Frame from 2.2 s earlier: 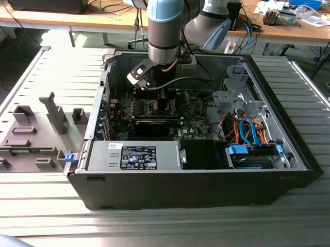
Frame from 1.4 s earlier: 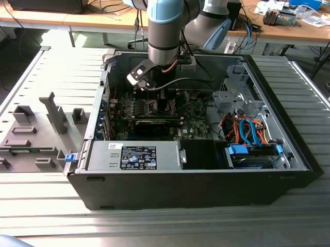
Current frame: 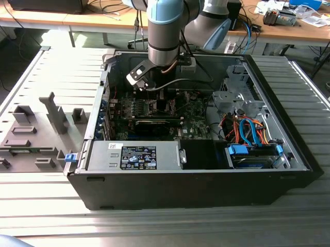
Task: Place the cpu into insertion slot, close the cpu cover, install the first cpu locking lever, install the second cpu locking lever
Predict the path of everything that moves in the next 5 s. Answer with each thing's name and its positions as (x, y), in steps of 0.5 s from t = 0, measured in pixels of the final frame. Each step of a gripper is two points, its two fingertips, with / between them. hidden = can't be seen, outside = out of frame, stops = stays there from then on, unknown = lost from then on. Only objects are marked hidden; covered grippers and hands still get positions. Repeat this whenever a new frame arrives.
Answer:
gripper: (161, 113)/(161, 104) (161, 113)/(161, 104) (161, 113)/(161, 104) (161, 113)/(161, 104) (161, 114)/(161, 103) (161, 113)/(161, 102) (161, 108)/(161, 98) stops

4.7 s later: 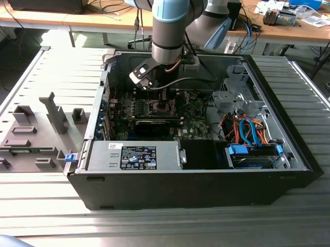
gripper: (162, 108)/(162, 108) (163, 107)/(163, 107) (163, 102)/(163, 102) (164, 97)/(164, 97) (164, 94)/(164, 93) (164, 93)/(164, 93) (164, 93)/(164, 93) (164, 93)/(164, 93) (165, 93)/(165, 93) stops

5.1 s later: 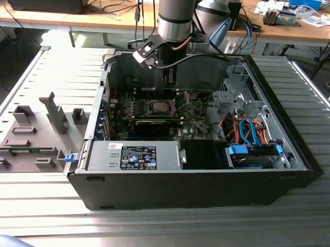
gripper: (167, 94)/(167, 93) (168, 94)/(168, 94) (169, 94)/(169, 94) (170, 94)/(170, 94) (171, 94)/(171, 94) (172, 95)/(172, 95) (173, 95)/(173, 95) (174, 96)/(174, 96) (175, 96)/(175, 96) (177, 97)/(177, 96) (178, 97)/(178, 96)

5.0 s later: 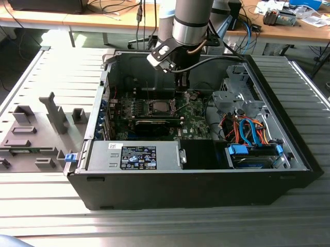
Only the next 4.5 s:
gripper: (178, 97)/(178, 96) (181, 97)/(180, 96) (183, 97)/(183, 97) (187, 97)/(187, 97) (191, 96)/(191, 96) (193, 96)/(193, 96) stops

